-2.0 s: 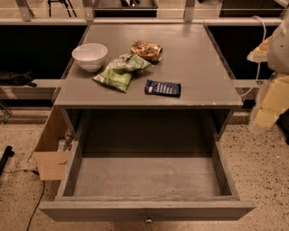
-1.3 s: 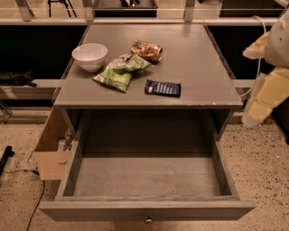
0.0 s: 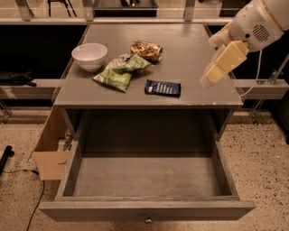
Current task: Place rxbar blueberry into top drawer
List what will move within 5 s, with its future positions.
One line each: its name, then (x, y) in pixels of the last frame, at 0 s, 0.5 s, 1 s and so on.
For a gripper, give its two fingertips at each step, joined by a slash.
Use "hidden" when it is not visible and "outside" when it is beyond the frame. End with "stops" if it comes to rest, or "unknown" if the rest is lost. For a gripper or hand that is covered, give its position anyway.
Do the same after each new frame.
robot gripper: (205, 84)/(210, 41) (193, 85)/(202, 40) (180, 84)/(193, 41) (174, 86)/(189, 45) (172, 91)/(188, 52) (171, 96)/(187, 59) (165, 103)/(179, 69) (165, 102)/(177, 72) (166, 100)/(176, 76) (167, 95)/(172, 85) (167, 95)/(172, 85)

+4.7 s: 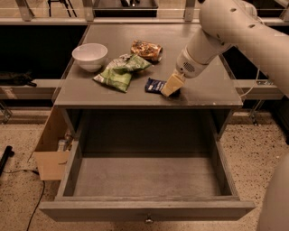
dark blue rxbar blueberry: (163, 88) (163, 88) (164, 88) (175, 88) (205, 87) (194, 102) (183, 118) (174, 134) (171, 150) (167, 167) (163, 171)
robot gripper: (167, 95)/(172, 85) (167, 95)/(172, 85) (168, 95)/(173, 85) (179, 96)/(183, 86) (208, 97)/(214, 85) (197, 113)/(203, 101) (186, 128)/(192, 117) (177, 144)/(183, 133) (173, 160)/(179, 150) (169, 176)/(174, 166) (165, 180)/(171, 170)

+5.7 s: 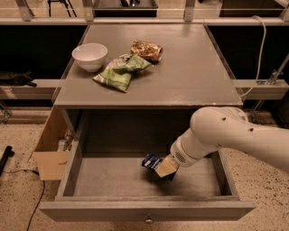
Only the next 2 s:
dark blue rxbar blueberry: (159, 166) (161, 170) (161, 170) (162, 170) (165, 172)

